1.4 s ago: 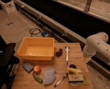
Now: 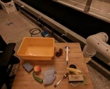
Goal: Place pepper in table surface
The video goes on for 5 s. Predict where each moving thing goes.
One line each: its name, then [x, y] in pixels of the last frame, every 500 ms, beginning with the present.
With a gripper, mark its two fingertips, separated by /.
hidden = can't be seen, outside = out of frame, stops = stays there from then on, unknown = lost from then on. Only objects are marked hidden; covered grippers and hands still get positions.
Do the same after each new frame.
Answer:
robot's right gripper: [85, 64]/[82, 53] [85, 64]/[82, 53] [83, 62]/[80, 51] [72, 61]/[67, 51] [61, 65]/[54, 56] [58, 68]/[50, 59] [57, 67]/[48, 59] [46, 70]/[38, 62] [44, 75]/[35, 67] [44, 75]/[35, 67] [39, 79]/[31, 71]

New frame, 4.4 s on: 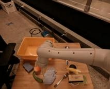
green pepper: [37, 78] [37, 78] [37, 78] [37, 78] [37, 78] [37, 78] [37, 78] [35, 81] [33, 81] [32, 77] [31, 73]
robot's right gripper: [44, 75]/[35, 67] [40, 78]/[31, 70] [38, 83]/[31, 74] [40, 84]/[34, 75] [40, 85]/[36, 75] [39, 84]/[35, 75] [40, 84]/[35, 75] [39, 84]/[35, 78] [37, 80]/[36, 79] [36, 75]/[35, 75] [35, 72]/[35, 71]

